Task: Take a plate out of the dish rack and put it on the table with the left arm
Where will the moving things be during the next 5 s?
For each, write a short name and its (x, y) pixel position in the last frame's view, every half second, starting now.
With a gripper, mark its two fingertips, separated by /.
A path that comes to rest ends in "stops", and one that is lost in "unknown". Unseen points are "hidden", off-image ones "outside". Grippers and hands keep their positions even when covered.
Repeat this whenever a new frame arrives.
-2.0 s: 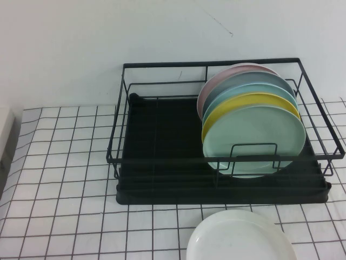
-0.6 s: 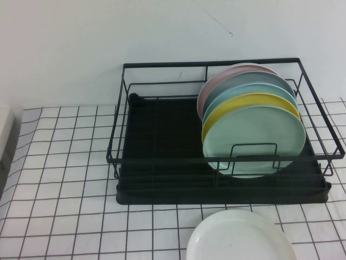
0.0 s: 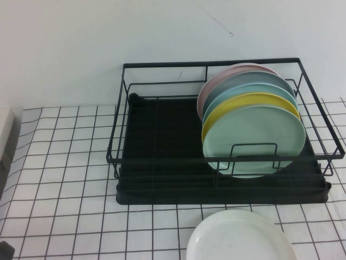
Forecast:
robot's left gripper: (6, 248)/(6, 248) outside (61, 240)/(61, 240) (110, 146)/(110, 146) (194, 122)/(194, 122) (231, 115)/(238, 129) (232, 116)/(239, 131) (238, 101)/(245, 115) (231, 109)/(238, 123) (231, 113)/(236, 122) (232, 83)/(235, 89)

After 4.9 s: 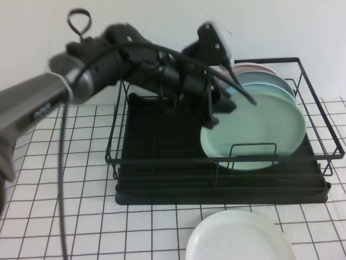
mint green plate: (253, 132) (243, 161) (233, 189) (232, 213) (235, 232) (239, 249) (243, 255) (243, 259) stops
robot's left gripper: (231, 102)/(234, 107) (225, 49)/(225, 50) (197, 120)/(197, 121) (176, 185)/(177, 185) (201, 219)/(202, 219) (201, 217)/(202, 217) (205, 224)/(206, 224) (202, 212)/(221, 225) (225, 162)/(226, 162) (151, 173)/(151, 173) (145, 197)/(145, 198)

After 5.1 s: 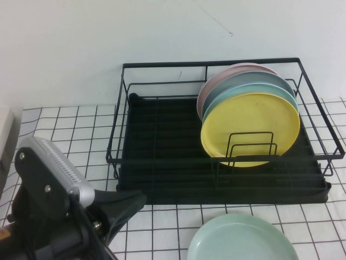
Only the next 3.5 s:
robot's left gripper: (145, 198)/(145, 198) (98, 200)/(98, 200) outside outside outside stops

